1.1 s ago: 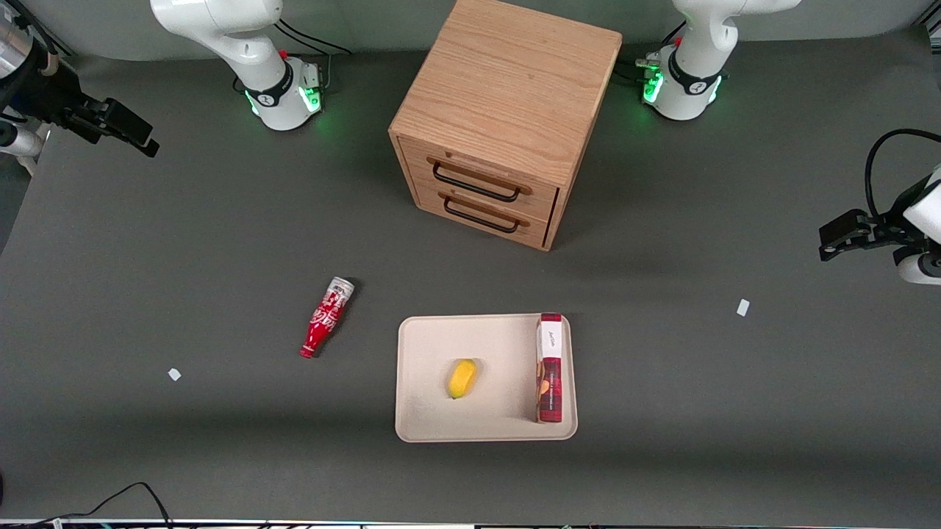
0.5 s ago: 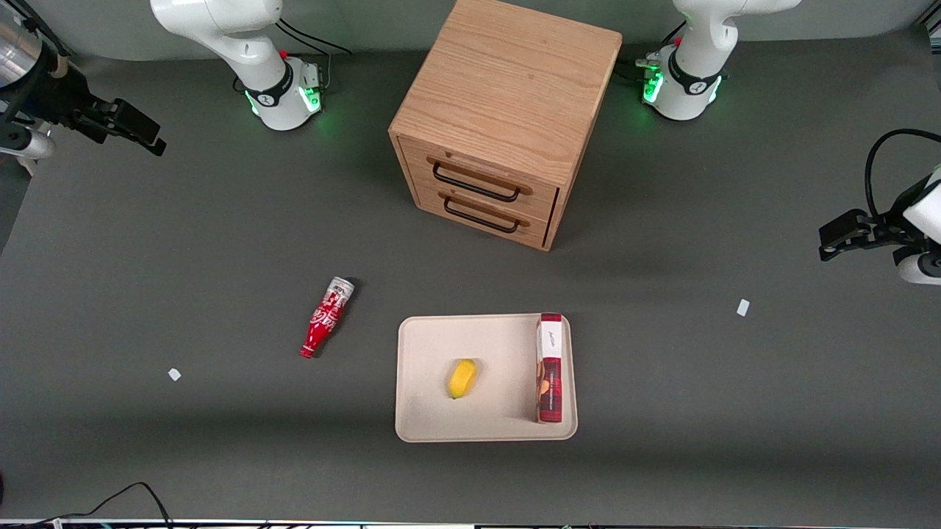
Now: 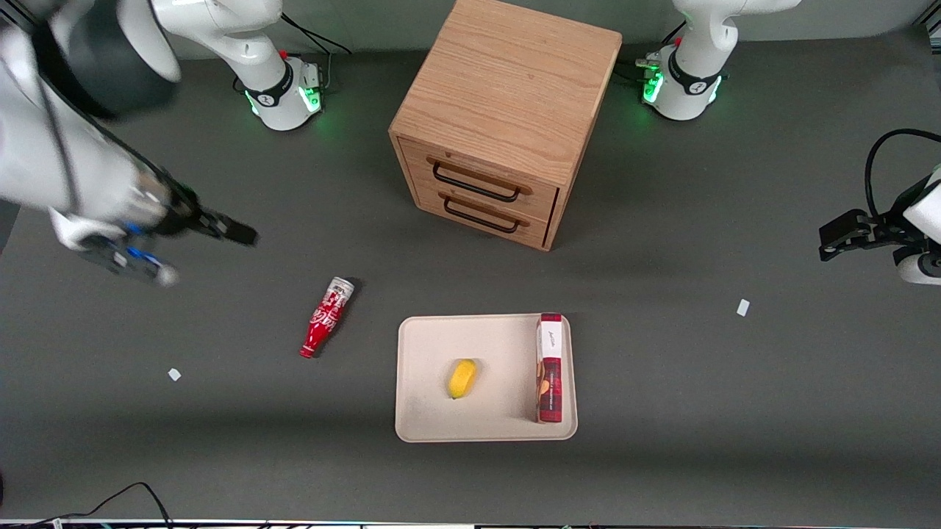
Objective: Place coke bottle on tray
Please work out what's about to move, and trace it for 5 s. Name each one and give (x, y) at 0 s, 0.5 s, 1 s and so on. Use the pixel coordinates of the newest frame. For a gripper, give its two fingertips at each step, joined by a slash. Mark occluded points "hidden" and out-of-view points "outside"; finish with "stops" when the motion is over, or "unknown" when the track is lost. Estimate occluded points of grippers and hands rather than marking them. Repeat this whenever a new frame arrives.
red coke bottle: (326, 316) (326, 316) (325, 315) (312, 313) (288, 311) (314, 326) (397, 363) (410, 375) stops
gripper: (211, 226)/(256, 242) (297, 293)/(330, 315) (313, 299)/(340, 319) (321, 305)/(339, 317) (266, 291)/(290, 302) (314, 308)/(342, 310) (394, 352)/(417, 354) (406, 364)/(427, 367) (395, 367)/(431, 372) (380, 367)/(419, 371) (213, 275)/(267, 286)

